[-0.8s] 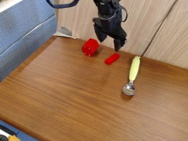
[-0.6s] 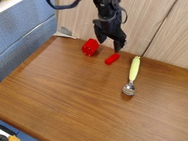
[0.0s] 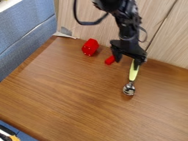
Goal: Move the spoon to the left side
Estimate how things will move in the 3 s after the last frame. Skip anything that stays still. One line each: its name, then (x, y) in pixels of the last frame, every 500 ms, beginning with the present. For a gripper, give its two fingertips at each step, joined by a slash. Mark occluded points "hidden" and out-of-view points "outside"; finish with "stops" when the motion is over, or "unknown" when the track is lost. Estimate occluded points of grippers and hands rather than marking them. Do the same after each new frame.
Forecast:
spoon with light green handle: (132, 76) (132, 76) (130, 75) (107, 67) (70, 71) (52, 74) (51, 75)
black robot gripper: (117, 62)/(136, 70) (129, 69)/(141, 75) (131, 70)/(139, 74) (111, 61)/(119, 65) (75, 64)/(83, 68) (57, 67)/(64, 71) (52, 66)/(62, 72)

